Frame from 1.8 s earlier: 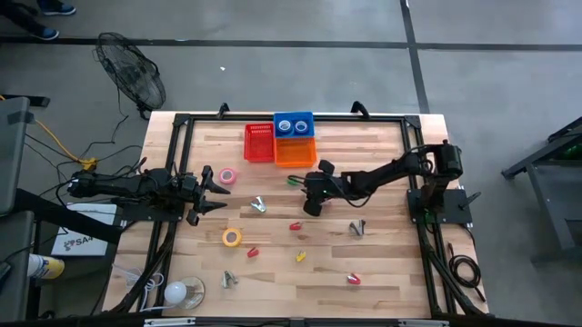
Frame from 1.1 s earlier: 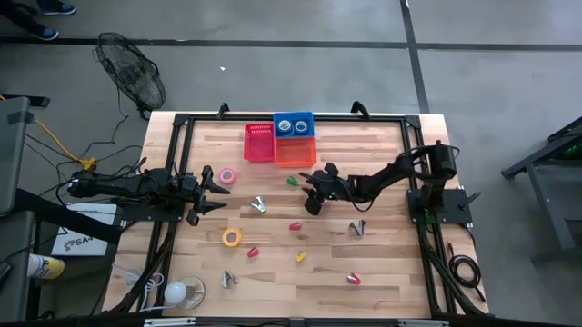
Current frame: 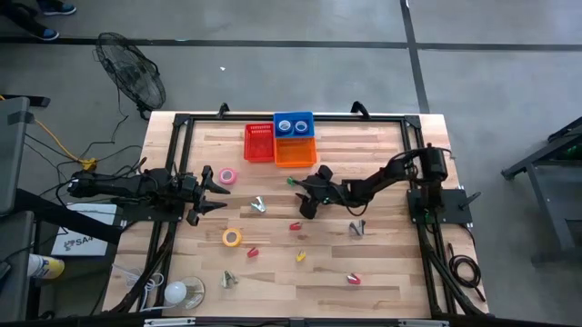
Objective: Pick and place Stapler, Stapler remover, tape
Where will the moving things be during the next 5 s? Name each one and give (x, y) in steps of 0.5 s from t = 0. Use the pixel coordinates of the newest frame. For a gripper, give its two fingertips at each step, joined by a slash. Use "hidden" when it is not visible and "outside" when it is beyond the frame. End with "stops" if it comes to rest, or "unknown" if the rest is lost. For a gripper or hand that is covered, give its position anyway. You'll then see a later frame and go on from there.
green mini stapler: (292, 181) (292, 181) (292, 181) (292, 181) (292, 181) (291, 182) (290, 182) (289, 173) (292, 157) (298, 155) (300, 159)
robot's right gripper: (296, 194)/(301, 182) (292, 189)/(299, 179) (292, 184)/(299, 174) (291, 186)/(296, 176) (290, 185)/(295, 177) (291, 185)/(293, 180) (291, 184)/(292, 182) (286, 179)/(288, 177) (292, 155)/(293, 152) (294, 153)/(297, 149) (294, 154)/(298, 148)

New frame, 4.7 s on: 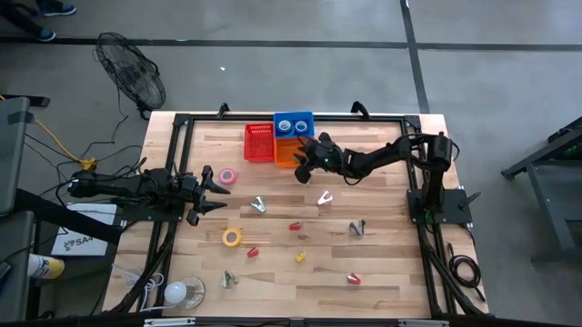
red mini stapler: (296, 226) (296, 226) (296, 226) (296, 226) (296, 226) (296, 226) (296, 226) (296, 226) (296, 226) (297, 201) (299, 176)
robot's right gripper: (294, 153)/(298, 148) (295, 161)/(298, 155) (298, 200)/(297, 189) (302, 219)/(300, 206) (305, 228)/(303, 215) (302, 232)/(299, 220) (300, 232)/(297, 220) (295, 235)/(293, 223) (297, 232)/(295, 225) (295, 224)/(294, 219) (292, 182)/(292, 177)

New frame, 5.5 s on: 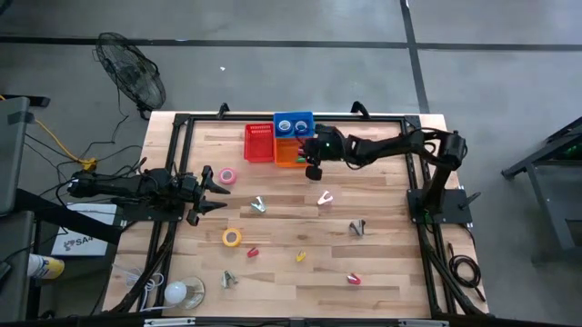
robot's right gripper: (299, 154)/(300, 149) (302, 153)/(303, 148) (302, 154)/(305, 143) (313, 155)/(317, 143) (333, 184)/(336, 173) (343, 218)/(346, 206) (348, 247)/(351, 236) (360, 278)/(361, 266) (365, 281)/(367, 270) (359, 286)/(360, 273) (356, 285)/(359, 272)

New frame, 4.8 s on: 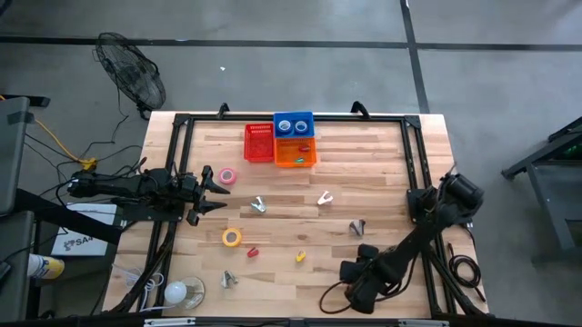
robot's right gripper: (356, 286)/(358, 273) (353, 286)/(356, 273) (353, 282)/(355, 274) (349, 274)/(350, 270) (319, 244)/(320, 240) (298, 196)/(298, 192) (295, 150)/(297, 147) (299, 143)/(302, 140) (298, 152)/(300, 150) stops

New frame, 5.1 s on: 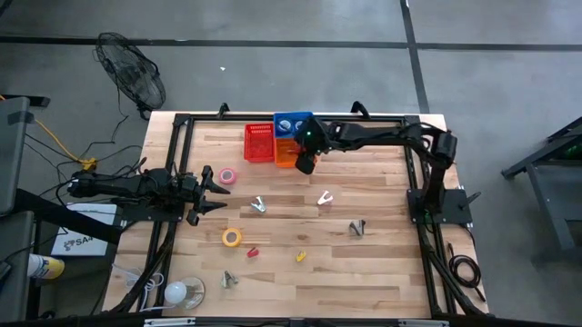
robot's right gripper: (297, 153)/(301, 146) (305, 172)/(307, 163) (304, 220)/(299, 210) (302, 250)/(295, 241) (303, 257)/(294, 248) (305, 260)/(296, 251) (306, 261)/(297, 251) (306, 259)/(301, 254) (303, 257)/(302, 254) (299, 226)/(299, 223) (296, 178)/(297, 175)

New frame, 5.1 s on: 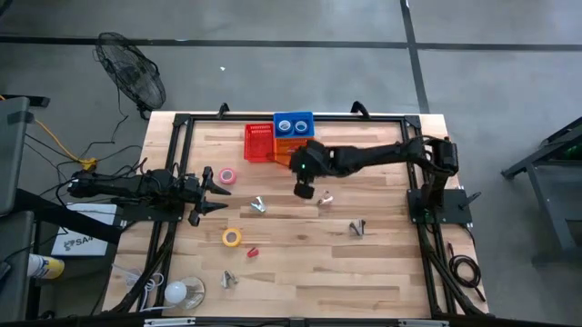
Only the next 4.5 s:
robot's right gripper: (296, 172)/(297, 169) (294, 150)/(296, 147) (294, 154)/(295, 151) (294, 156)/(296, 150) (303, 157)/(306, 149) (331, 165)/(333, 156) (344, 189)/(348, 180) (346, 212)/(352, 203) (354, 233)/(361, 226) (356, 242)/(364, 237)

